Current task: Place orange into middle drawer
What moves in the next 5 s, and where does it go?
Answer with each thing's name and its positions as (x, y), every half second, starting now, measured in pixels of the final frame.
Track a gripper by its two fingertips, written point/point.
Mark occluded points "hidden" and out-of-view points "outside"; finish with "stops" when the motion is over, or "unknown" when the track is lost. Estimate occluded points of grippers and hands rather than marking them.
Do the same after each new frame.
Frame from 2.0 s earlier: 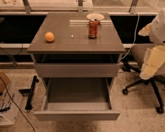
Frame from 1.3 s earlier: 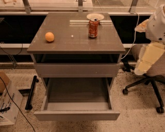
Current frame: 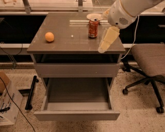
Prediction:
robot gripper: (101, 51)/(102, 16) (94, 48)/(94, 16) (93, 49)/(95, 18) (82, 49)/(87, 20) (74, 48)/(81, 21) (69, 47)/(76, 22) (63, 45)/(70, 22) (56, 44)/(64, 22) (49, 43)/(58, 24) (44, 43)/(52, 27) (44, 40)/(49, 30)

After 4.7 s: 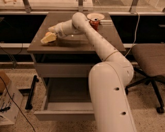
orange: (49, 37) (51, 34) (55, 35) (60, 38) (66, 40) (74, 56) (78, 69) (78, 73) (78, 77) (79, 79) (81, 84)
robot gripper: (42, 42)/(49, 29) (44, 39)/(49, 31) (49, 39)/(52, 33) (54, 41)/(57, 35) (59, 43)/(63, 37) (66, 59)/(70, 53) (70, 71)/(74, 66) (71, 76)/(74, 71) (72, 79)/(75, 75) (73, 81)/(76, 77) (75, 85)/(78, 82)

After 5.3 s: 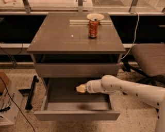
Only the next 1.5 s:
orange: (82, 88) (83, 93) (83, 99) (84, 103)
robot gripper: (77, 89)/(80, 86) (78, 93)/(80, 90) (79, 98)/(81, 95) (79, 101)/(81, 98)

